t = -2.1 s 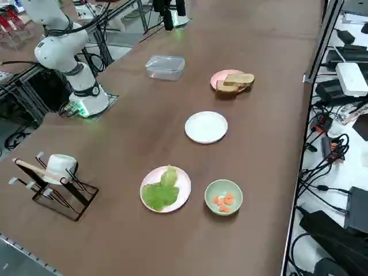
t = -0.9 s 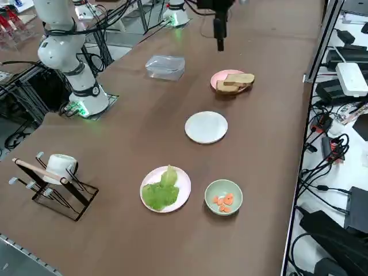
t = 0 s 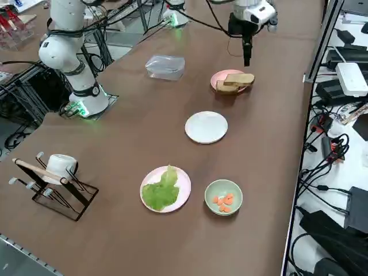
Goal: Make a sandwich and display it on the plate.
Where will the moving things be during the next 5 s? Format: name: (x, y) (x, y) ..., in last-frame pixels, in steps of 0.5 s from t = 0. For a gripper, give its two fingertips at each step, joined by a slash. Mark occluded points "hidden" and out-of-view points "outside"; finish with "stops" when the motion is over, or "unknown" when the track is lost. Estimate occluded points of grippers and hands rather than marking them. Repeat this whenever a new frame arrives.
gripper: (247, 65)/(247, 50) (247, 72)/(245, 56) (247, 72)/(243, 57) (248, 84)/(244, 68) (254, 88)/(249, 74) (253, 89)/(249, 77) (253, 88)/(249, 76) (253, 89)/(249, 77) (253, 86)/(249, 75) (252, 86)/(249, 77) (251, 85)/(249, 79)

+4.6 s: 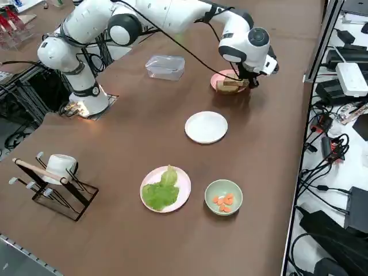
slice of bread: (237, 81) (237, 81) (238, 80) (239, 73) (240, 60) (238, 62) (232, 79) (224, 100) (219, 116) (217, 118) (216, 120)
gripper: (252, 86)/(249, 78) (251, 85)/(250, 80) (251, 82)/(251, 81) (253, 78)/(253, 77) (255, 62)/(255, 61) (254, 61)/(254, 60) (237, 82)/(237, 81) (225, 105)/(225, 104) (216, 121)/(217, 120) (212, 125)/(213, 125) (212, 124)/(213, 123)

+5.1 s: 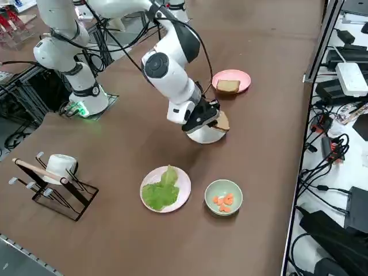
slice of bread: (216, 121) (215, 122) (215, 123) (214, 124) (212, 125) (211, 127) (211, 128) (210, 128) (210, 129) (210, 129) hidden
gripper: (212, 124)/(213, 124) (212, 126)/(213, 125) (211, 126)/(212, 126) (210, 128)/(211, 128) (206, 131)/(211, 129) (205, 131)/(211, 128) (199, 132)/(218, 120) (191, 138)/(210, 124) (191, 151)/(207, 132) (204, 173)/(211, 152) (222, 187)/(221, 167)

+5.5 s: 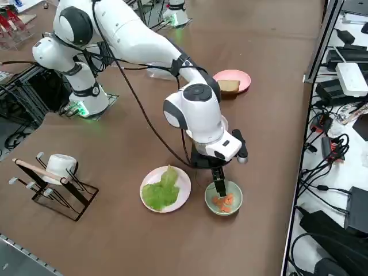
green bowl: (224, 197) (224, 184) (224, 171) (221, 149) (218, 124) (216, 105) stops
orange carrot slices: (224, 202) (224, 189) (224, 176) (222, 154) (219, 128) (217, 109) hidden hidden hidden hidden hidden
gripper: (223, 195)/(220, 178) (222, 189)/(222, 186) (221, 165)/(221, 165) (226, 120)/(226, 120) (222, 92)/(222, 91) (220, 89)/(220, 89) (215, 91)/(216, 91) (212, 95)/(212, 94) (213, 94)/(213, 94) (212, 98)/(212, 97) (212, 97)/(212, 97)

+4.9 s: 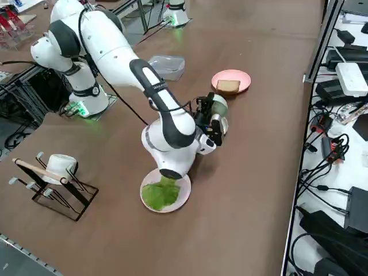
green bowl: (214, 107) (213, 107) (213, 107) (212, 108) (212, 108) (212, 112) (216, 127) (219, 143) (224, 163) (229, 183) (227, 193)
gripper: (213, 96)/(213, 96) (211, 99)/(211, 99) (209, 100)/(209, 100) (210, 98)/(210, 97) (210, 102)/(210, 101) (210, 98)/(210, 98) (211, 103)/(211, 102) (216, 123)/(216, 122) (221, 147)/(221, 146) (225, 173)/(225, 172) (224, 188)/(224, 187)

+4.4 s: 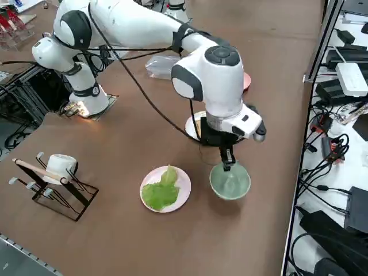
green bowl: (230, 181) (228, 190) (226, 200) (225, 204) stops
gripper: (226, 167)/(226, 166) (224, 185)/(224, 185) (222, 190)/(222, 189) (222, 195)/(221, 187) (227, 194)/(223, 173) (215, 175)/(213, 153) (188, 175)/(189, 154) (168, 181)/(172, 161) (158, 189)/(163, 170) (153, 197)/(157, 178) (152, 199)/(155, 185)

